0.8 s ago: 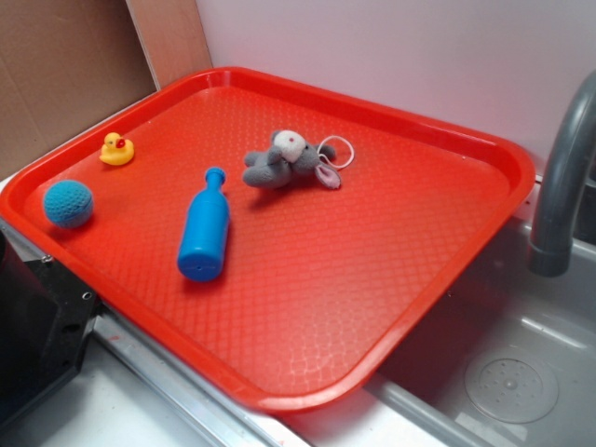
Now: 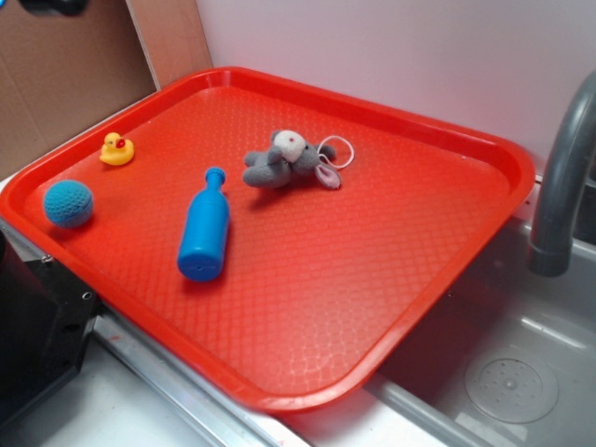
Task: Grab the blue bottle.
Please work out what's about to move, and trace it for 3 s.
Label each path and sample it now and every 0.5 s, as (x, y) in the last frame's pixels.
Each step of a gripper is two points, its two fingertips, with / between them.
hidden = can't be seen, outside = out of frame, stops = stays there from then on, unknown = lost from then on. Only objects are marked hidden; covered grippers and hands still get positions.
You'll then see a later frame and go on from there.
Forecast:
blue plastic bottle: (205, 230) (205, 230) (205, 230) (205, 230) (212, 228) (166, 148) (139, 100)
robot's right gripper: (7, 12)/(73, 14) (78, 126)/(160, 109) (137, 197)/(215, 180) (181, 242)/(255, 231) (197, 249)/(256, 241) (160, 186)/(220, 178) (132, 86)/(182, 94)

